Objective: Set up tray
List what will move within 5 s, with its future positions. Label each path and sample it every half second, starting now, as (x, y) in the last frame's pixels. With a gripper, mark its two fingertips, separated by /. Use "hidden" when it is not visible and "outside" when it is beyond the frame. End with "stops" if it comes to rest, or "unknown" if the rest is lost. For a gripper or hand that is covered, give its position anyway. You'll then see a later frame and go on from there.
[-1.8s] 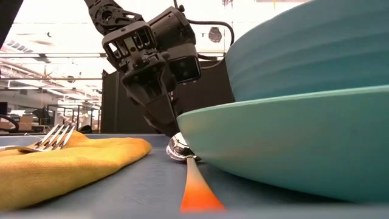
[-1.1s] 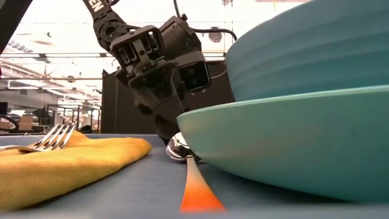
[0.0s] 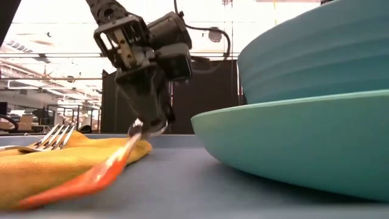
spoon with orange handle: (100, 170) (55, 141) (70, 150) (100, 145) (125, 142) (125, 142) (125, 142) (125, 142) (125, 142) (126, 142) (121, 143)
metal fork: (35, 144) (35, 144) (35, 144) (61, 142) (82, 140) (82, 140) (82, 140) (82, 140) (82, 140) (82, 140) (78, 141)
yellow cloth napkin: (64, 164) (64, 164) (64, 164) (80, 152) (92, 142) (92, 142) (92, 142) (92, 142) (92, 142) (92, 142) (79, 140)
light blue tray: (194, 179) (194, 179) (194, 179) (194, 170) (194, 163) stops
green plate: (302, 142) (302, 142) (302, 142) (295, 136) (289, 130) stops
blue ribbed bowl: (323, 70) (323, 70) (323, 70) (315, 77) (309, 82) stops
robot's left gripper: (155, 121)/(154, 120) (115, 119)/(115, 119) (119, 144)/(113, 136) (132, 147)/(116, 135) (162, 129)/(157, 126) (162, 123)/(155, 123) (163, 130)/(158, 129) (151, 133)/(142, 128) (153, 139)/(144, 137) (152, 143)/(143, 137) (139, 153)/(127, 143)
robot's right gripper: (279, 41)/(279, 46) (279, 38)/(279, 43) (279, 38)/(279, 43) (278, 41)/(278, 46) (275, 47)/(276, 52) (275, 48)/(275, 53) (275, 47)/(275, 52) (275, 46)/(275, 51) stops

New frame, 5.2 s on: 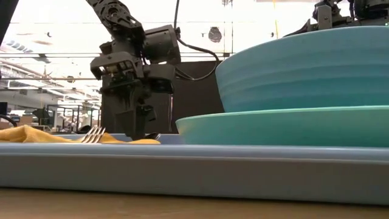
spoon with orange handle: (119, 143) (102, 142) (109, 143) (109, 143) (109, 143) (109, 143) (109, 143) (97, 138) (92, 141) (96, 145) (97, 144)
metal fork: (75, 142) (67, 142) (69, 142) (69, 142) (69, 142) (69, 142) (69, 142) (67, 142) (58, 142) (53, 142) (53, 142)
yellow cloth napkin: (73, 139) (53, 134) (53, 134) (53, 134) (53, 134) (53, 134) (53, 134) (51, 133) (48, 133) stops
robot's left gripper: (133, 149)/(122, 138) (121, 139)/(106, 120) (144, 127)/(133, 121) (138, 126)/(126, 115) (134, 142)/(123, 136) (119, 140)/(104, 124) (135, 142)/(123, 135) (122, 154)/(108, 141) (106, 144)/(89, 122) (137, 116)/(121, 100) (130, 132)/(121, 127)

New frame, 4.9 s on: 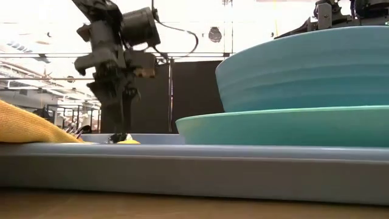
spoon with orange handle: (97, 144) (97, 144) (97, 144) (97, 144) (94, 144) (83, 141) (88, 144) stops
metal fork: (53, 142) (53, 142) (53, 142) (53, 142) (54, 142) (47, 144) stops
robot's left gripper: (133, 127)/(124, 122) (126, 134)/(115, 125) (128, 134)/(117, 125) (122, 137)/(119, 135) (118, 129)/(118, 129) (98, 118)/(98, 118) (105, 129)/(100, 125) (116, 132)/(106, 124) (103, 94)/(85, 78) (70, 100)/(44, 84) (19, 143)/(18, 143)

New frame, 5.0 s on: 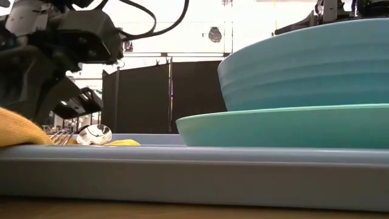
spoon with orange handle: (87, 143) (87, 143) (93, 145) (105, 145) (112, 144) (120, 143) (125, 141) stops
metal fork: (45, 144) (46, 144) (50, 144) (76, 143) (88, 142) (99, 141) (108, 139) stops
yellow cloth napkin: (41, 135) (41, 135) (45, 135) (60, 125) (66, 128) (74, 133) (85, 140) (86, 140) stops
light blue tray: (194, 168) (194, 168) (196, 168) (196, 167) (196, 162) (195, 158) stops
blue ribbed bowl: (311, 79) (311, 79) (312, 79) (311, 80) (309, 83) (305, 86) (300, 89) stops
robot's left gripper: (19, 143)/(18, 143) (54, 133)/(53, 133) (34, 164)/(34, 164) (70, 169)/(70, 169) (86, 167)/(86, 167) (101, 163)/(101, 163) (110, 144)/(110, 144) (127, 133)/(126, 132) (151, 118)/(150, 120) (152, 121)/(151, 120) (151, 135)/(149, 134)

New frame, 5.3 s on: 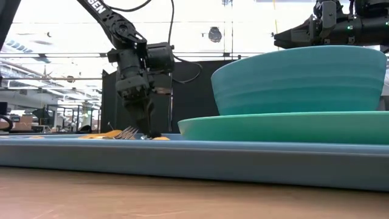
spoon with orange handle: (126, 141) (128, 141) (130, 141) (130, 141) (126, 137) (123, 128) (111, 121) (125, 134) (131, 139) stops
yellow cloth napkin: (88, 139) (88, 139) (88, 139) (88, 139) (88, 139) (88, 139) (82, 139) (75, 137) (72, 136) stops
robot's left gripper: (151, 136)/(149, 134) (151, 134)/(151, 134) (158, 132)/(157, 132) (164, 130)/(162, 128) (164, 133)/(161, 130) (165, 139)/(162, 136) (159, 142)/(156, 138) (169, 131)/(166, 127) (137, 122)/(131, 117) (118, 136)/(115, 133) (112, 137)/(113, 134)

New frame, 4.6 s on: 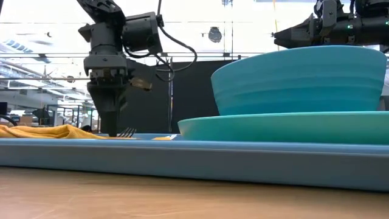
spoon with orange handle: (131, 139) (130, 139) (129, 138) (128, 137) (135, 121) (143, 104) (137, 92) (124, 91) (115, 107) (106, 123) (96, 133)
robot's left gripper: (116, 136)/(115, 133) (113, 137)/(114, 135) (106, 147)/(108, 145) (107, 144)/(107, 144) (120, 117)/(120, 117) (129, 106)/(129, 106) (129, 97)/(129, 97) (120, 93)/(120, 93) (97, 127)/(97, 126) (96, 139)/(98, 136) (84, 140)/(88, 133)
robot's right gripper: (274, 37)/(274, 42) (275, 34)/(274, 40) (275, 34)/(274, 39) (275, 34)/(274, 39) (275, 34)/(274, 39) (275, 33)/(274, 38) (276, 30)/(274, 36) stops

